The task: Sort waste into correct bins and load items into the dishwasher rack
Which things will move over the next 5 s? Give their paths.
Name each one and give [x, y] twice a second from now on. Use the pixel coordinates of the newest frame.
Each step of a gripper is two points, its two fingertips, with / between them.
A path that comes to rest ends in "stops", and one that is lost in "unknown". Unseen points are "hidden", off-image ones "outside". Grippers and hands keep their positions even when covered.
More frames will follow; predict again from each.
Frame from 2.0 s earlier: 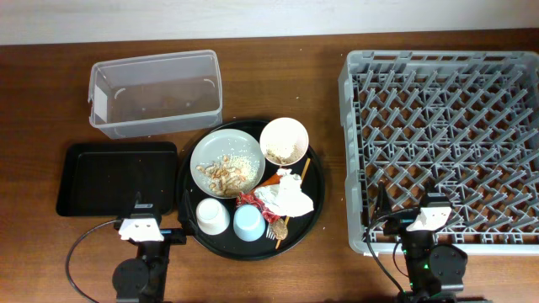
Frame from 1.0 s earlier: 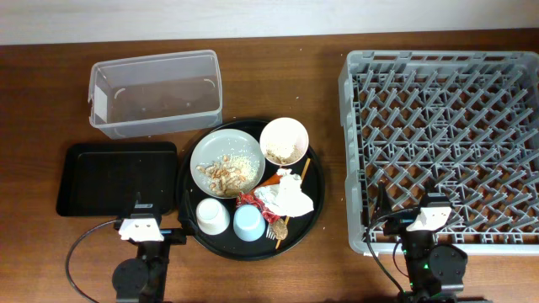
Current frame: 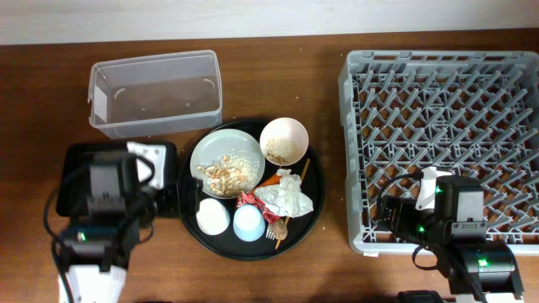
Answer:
large crumpled white napkin: [284, 197] [284, 200] [285, 203] [256, 164] [206, 103] [197, 104] stops
red wrapper: [259, 205] [259, 205] [259, 205] [259, 205] [259, 205] [262, 206] [268, 206] [272, 207] [275, 208] hidden hidden
robot's left gripper: [158, 186]/[201, 186] [229, 165]/[266, 182] [288, 181]/[305, 195] [284, 173]/[284, 173] [173, 72]/[173, 72] [214, 155]/[252, 163] [247, 194]/[262, 198] [247, 184]/[268, 191] [257, 190]/[276, 216] [264, 168]/[264, 168] [165, 91]/[180, 93]
robot's right gripper: [380, 203]/[423, 208] [400, 205]/[445, 221] [409, 206]/[453, 226] stops

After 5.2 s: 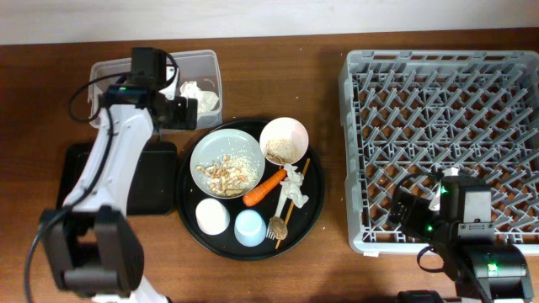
light blue cup: [250, 228] [250, 228] [254, 219] [258, 209] [262, 198] [353, 197] [444, 197] [516, 196] stops
white cup: [212, 216] [212, 216] [212, 216] [212, 216] [212, 216] [212, 216] [212, 216] [213, 216] [214, 215] [216, 214] [537, 148]
robot's left gripper: [150, 114]/[191, 116] [106, 195]/[149, 174] stops
robot's right gripper: [394, 201]/[438, 216] [287, 209]/[324, 189] [237, 232]/[268, 206] [238, 232]/[260, 212] [252, 194]/[272, 180] [516, 155]/[537, 174] [533, 181]/outside [364, 143]/[404, 143] [203, 230]/[228, 197] [209, 217]/[224, 199] [461, 108]/[487, 120]

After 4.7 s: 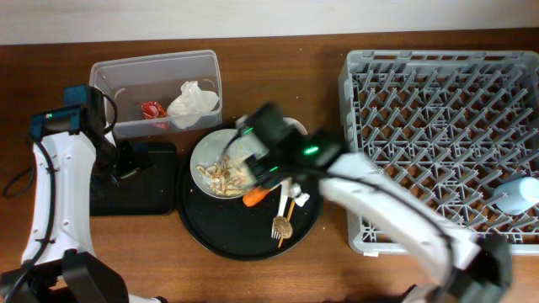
light blue cup: [516, 196] [516, 196] [516, 196] [505, 193] [495, 191] [492, 193] stops
white cup: hidden [537, 148] [529, 155] [516, 153] [506, 151] hidden hidden hidden hidden hidden hidden
pink bowl: [284, 141] [284, 141] [284, 141] [283, 142] [282, 142] hidden [281, 143] [280, 144] hidden [152, 161] [137, 160]
grey dishwasher rack: [445, 151] [445, 151] [445, 151] [434, 152] [426, 153] stops
portion of rice leftovers: hidden [281, 151] [281, 151] [280, 151] [280, 151] hidden hidden hidden hidden [148, 174] [133, 186]
robot's left gripper: [106, 195]/[149, 173] [106, 195]/[149, 173] [106, 195]/[149, 173] [107, 195]/[149, 173] [107, 195]/[149, 173] [210, 136]/[252, 142] [286, 146]/[314, 161] [302, 154]/[303, 154] [286, 151]/[286, 151] [159, 153]/[159, 153] [135, 150]/[135, 150]
robot's right gripper: [252, 171]/[273, 157] outside outside [365, 130]/[369, 130] [330, 147]/[336, 145] [438, 155]/[469, 168] [442, 160]/[473, 174] stops

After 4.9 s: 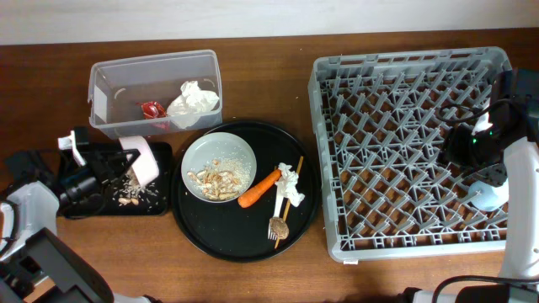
pink bowl: [140, 160] [124, 159] [122, 162] [195, 197] [244, 226] [246, 231] hidden hidden [499, 55] [474, 77] hidden
robot's left gripper: [140, 153]/[140, 153] [109, 152]/[109, 152] [111, 154]/[111, 154] [222, 182]/[222, 182] [253, 227]/[272, 235] [110, 208]/[144, 185] stops
robot's right gripper: [442, 160]/[473, 174] [442, 161]/[473, 174] [441, 161]/[473, 174] [441, 166]/[473, 179] [440, 168]/[473, 181] [282, 204]/[311, 188] [269, 217]/[270, 217] [520, 63]/[520, 63] [506, 61]/[506, 61] [482, 82]/[482, 82] [432, 83]/[455, 83]

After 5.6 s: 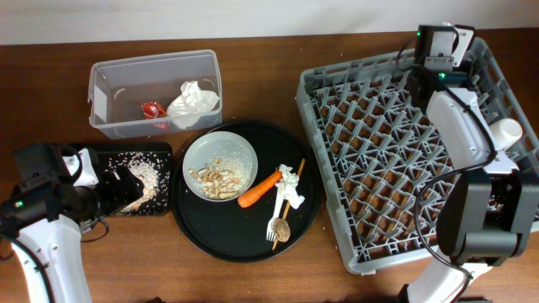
small crumpled white tissue: [289, 186] [289, 186] [289, 186] [285, 184] [286, 183] [287, 184] [247, 149] [197, 105] [184, 101] stops
white cup: [499, 138] [501, 140] [501, 140] [501, 148] stops
robot's left gripper: [108, 208]/[143, 185] [108, 209]/[143, 186] [108, 209]/[143, 186] [109, 211]/[144, 187] [229, 179]/[266, 186] [271, 178]/[298, 190] [282, 185]/[282, 185] [169, 88]/[178, 87] [216, 144]/[250, 152] [258, 173]/[278, 194] [256, 179]/[273, 200]
robot's right gripper: [450, 70]/[465, 73] [456, 85]/[476, 88] [383, 190]/[383, 190] [336, 203]/[340, 202] [381, 179]/[421, 185] [381, 179]/[421, 185] [381, 181]/[421, 186] stops

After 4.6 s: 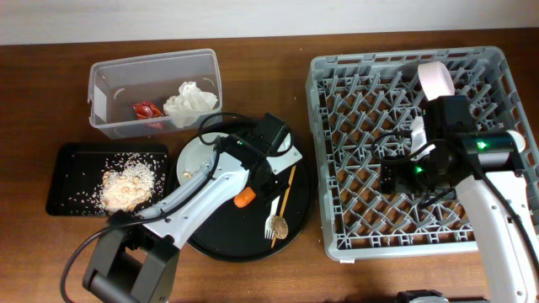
orange carrot: [254, 187] [254, 187] [255, 186] [143, 182] [83, 187] [87, 192] stops
robot's left gripper: [260, 170]/[278, 193] [256, 179]/[272, 200] [261, 184]/[265, 190] [132, 158]/[141, 156] [71, 178]/[78, 172] [75, 200]/[103, 178] [233, 184]/[274, 189] [267, 230]/[299, 239] [268, 229]/[283, 232] [236, 189]/[243, 188] [90, 170]/[95, 164]

